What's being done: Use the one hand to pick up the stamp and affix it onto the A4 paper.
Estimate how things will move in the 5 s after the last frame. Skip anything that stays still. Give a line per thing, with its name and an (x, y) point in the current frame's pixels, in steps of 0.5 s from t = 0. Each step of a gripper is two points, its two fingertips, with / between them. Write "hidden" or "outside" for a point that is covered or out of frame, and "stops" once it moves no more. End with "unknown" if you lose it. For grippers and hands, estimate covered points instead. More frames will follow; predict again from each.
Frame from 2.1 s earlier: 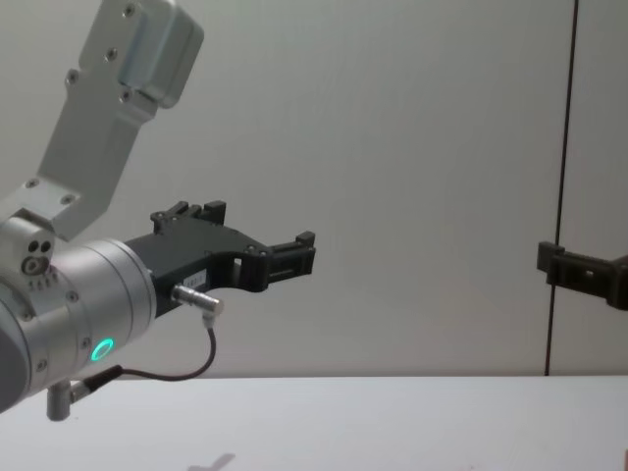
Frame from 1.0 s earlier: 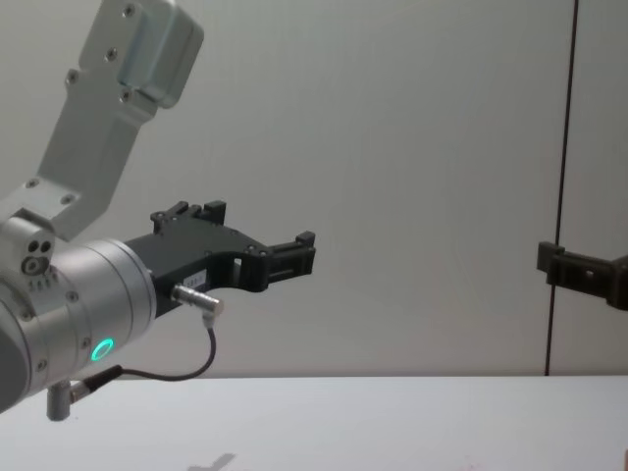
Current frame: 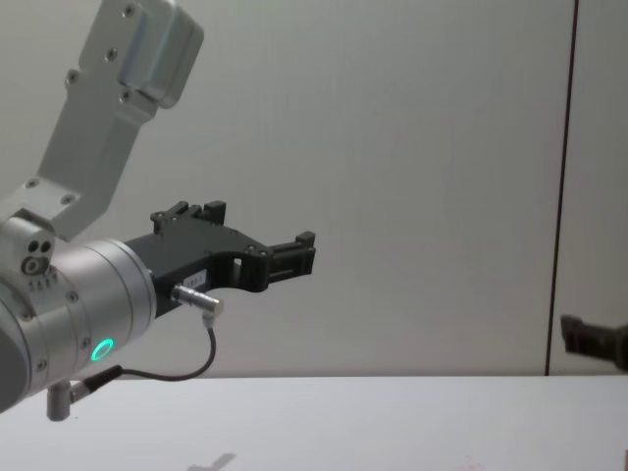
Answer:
wooden stamp: (626, 463) (626, 463) (626, 463) hidden (626, 463) (626, 463) hidden hidden hidden (622, 409) (580, 407)
right gripper: (566, 327)/(626, 307) (571, 384)/(626, 364) (575, 419)/(626, 399) (574, 456)/(626, 439) (579, 469)/(626, 460) (592, 469)/(626, 466) outside outside outside (608, 410)/(626, 404) (556, 403)/(582, 395)

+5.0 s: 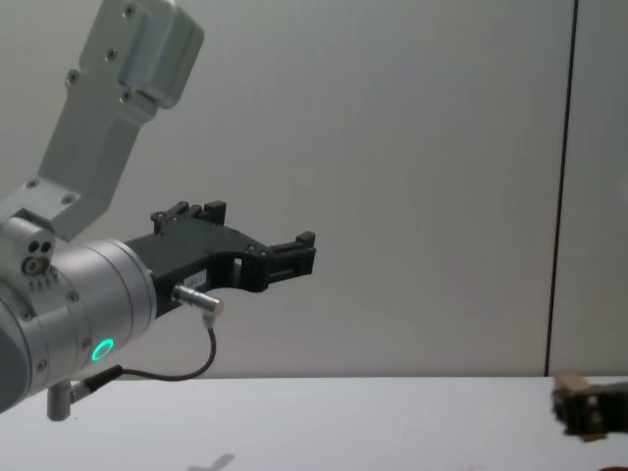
wooden stamp: (580, 407) (504, 452) (482, 461) (465, 468) (468, 469) (480, 452) (496, 376) (521, 337) (581, 389) (618, 424) (625, 440)
right gripper: (556, 403)/(582, 395) (485, 457)/(514, 448) (477, 464)/(501, 460) (471, 469)/(491, 469) outside outside (472, 378)/(504, 370) (498, 340)/(529, 333) (558, 392)/(589, 386) (605, 431)/(626, 424) (616, 449)/(626, 440)

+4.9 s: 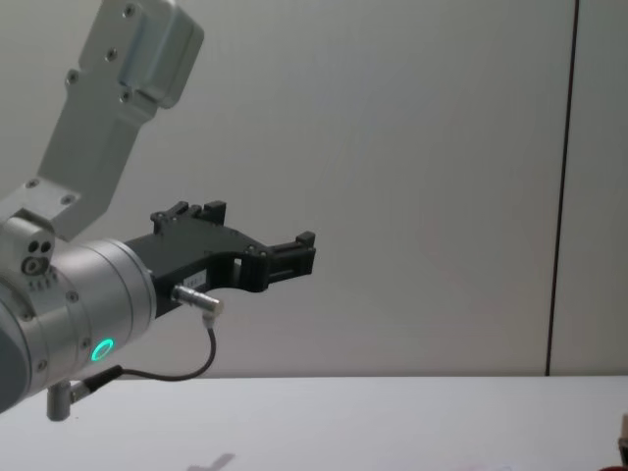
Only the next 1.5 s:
wooden stamp: (625, 440) hidden hidden (623, 458)
right gripper: (621, 448)/(626, 442) (598, 449)/(626, 435) (597, 381)/(626, 366) (597, 340)/(626, 325)

